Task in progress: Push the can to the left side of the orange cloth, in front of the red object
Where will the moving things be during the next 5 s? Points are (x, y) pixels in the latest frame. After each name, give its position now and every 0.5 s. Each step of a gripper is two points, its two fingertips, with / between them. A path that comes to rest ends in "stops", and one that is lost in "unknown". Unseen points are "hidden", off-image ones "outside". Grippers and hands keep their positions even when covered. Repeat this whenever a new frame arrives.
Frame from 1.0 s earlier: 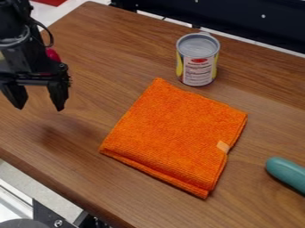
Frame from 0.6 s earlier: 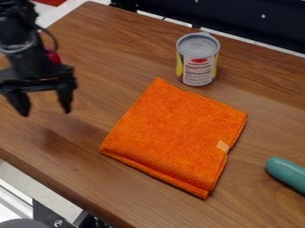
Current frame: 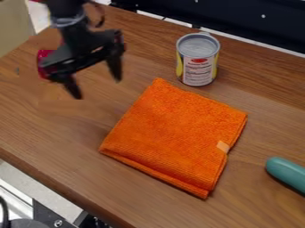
tin can: (197, 60) (197, 60) (197, 60) (197, 60) (197, 60) (186, 58) (162, 54) (136, 60) (110, 66) (89, 73) (67, 83)
black robot gripper: (79, 99)/(119, 81) (135, 97)/(169, 78) (180, 94)/(209, 73) (210, 87)/(231, 67) (220, 81)/(238, 61) (202, 76)/(220, 57) (177, 69)/(192, 50) (154, 72)/(164, 52) (132, 75)/(136, 54) (117, 82)/(116, 59) (97, 94)/(94, 69)

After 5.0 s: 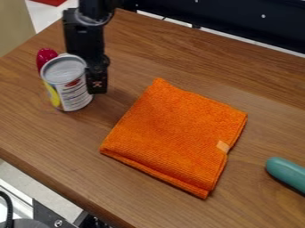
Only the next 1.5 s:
black robot gripper: (97, 94)/(94, 69) (92, 98)/(93, 74) (99, 105)/(115, 82) (106, 112)/(138, 90)

